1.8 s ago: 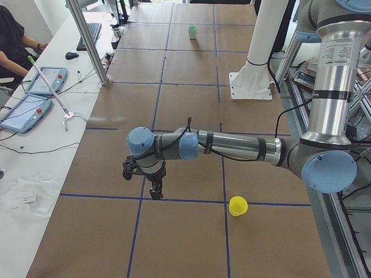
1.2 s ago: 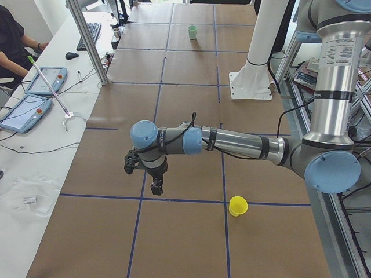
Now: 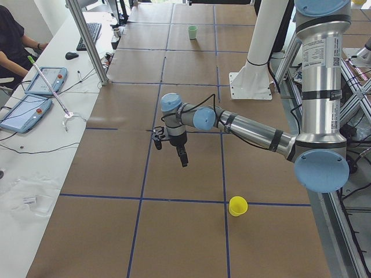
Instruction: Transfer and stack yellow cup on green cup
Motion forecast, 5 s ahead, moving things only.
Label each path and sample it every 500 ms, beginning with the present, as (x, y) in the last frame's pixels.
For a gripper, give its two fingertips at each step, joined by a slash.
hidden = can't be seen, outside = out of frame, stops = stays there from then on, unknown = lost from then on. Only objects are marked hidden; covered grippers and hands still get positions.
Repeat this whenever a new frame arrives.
yellow cup: (238, 206) (238, 206) (238, 206) (238, 206) (238, 206) (238, 206) (238, 206) (238, 206) (239, 209) (243, 217) (206, 202)
robot's left gripper: (184, 167)/(180, 153) (195, 175)/(184, 166) (209, 177)/(193, 175) (227, 180)/(209, 185) (240, 187)/(223, 194) (240, 192)/(224, 199) (243, 195)/(227, 203) (245, 202)/(228, 210) (247, 210)/(232, 218) (252, 222)/(239, 228) (227, 223)/(212, 226)

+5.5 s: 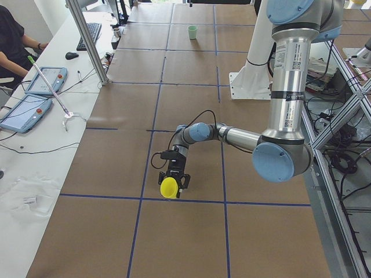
yellow cup: (169, 188) (143, 150) (145, 119) (161, 92) (174, 70) (181, 59) (184, 58) (187, 57) (188, 56) stops
robot's left gripper: (180, 200)/(166, 198) (142, 159)/(134, 152) (135, 124)/(135, 118) (154, 93)/(158, 87) (170, 77)/(176, 71) (177, 64)/(183, 59) (179, 63)/(186, 59) (182, 63)/(188, 59) (183, 63)/(190, 58) stops
robot's right gripper: (190, 6)/(187, 2) (189, 6)/(186, 2) (188, 7)/(184, 3) (182, 13)/(178, 10) (174, 20)/(171, 17) (172, 38)/(171, 35) (175, 46)/(176, 43) (180, 50)/(182, 46) (184, 52)/(186, 49) (184, 54)/(185, 50) (185, 54)/(185, 52)

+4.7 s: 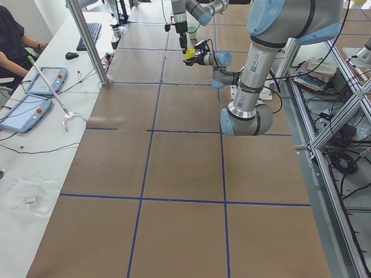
yellow cup: (190, 55) (189, 54) (189, 53) (188, 53) (186, 53) (183, 41) (179, 30) (180, 22) (190, 19) (191, 23) (192, 27)
robot's left gripper: (184, 61)/(191, 57) (184, 60)/(191, 56) (184, 59)/(191, 55) (183, 59)/(192, 53) (183, 59)/(191, 53) (183, 59)/(191, 52) (183, 58)/(191, 52) (182, 56)/(191, 50) stops
robot's right gripper: (184, 54)/(185, 51) (185, 54)/(186, 53) (185, 54)/(186, 53) (185, 52)/(185, 52) (185, 50)/(185, 50) (177, 45)/(178, 44) (173, 29)/(173, 29) (180, 18)/(181, 17) (189, 15)/(190, 15) (190, 17)/(190, 17) (191, 19)/(192, 19)

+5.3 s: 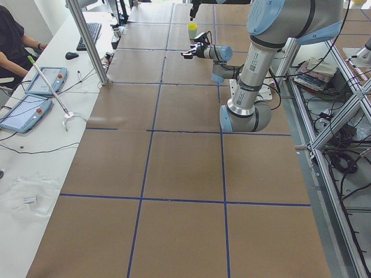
robot's left gripper: (182, 54)/(190, 47) (175, 48)/(183, 42) (166, 59)/(174, 53) (160, 80)/(167, 71) (156, 108)/(163, 98) (147, 148)/(157, 135) (152, 203)/(161, 182) (168, 200)/(174, 179) (176, 199)/(181, 178) (174, 204)/(179, 183) (172, 211)/(175, 189)
robot's right gripper: (190, 20)/(192, 18) (187, 19)/(191, 15) (184, 15)/(187, 10) (183, 12)/(185, 8) (181, 7)/(182, 2) (181, 2)/outside outside (185, 0)/outside (185, 1)/outside (186, 2)/outside (187, 4)/outside

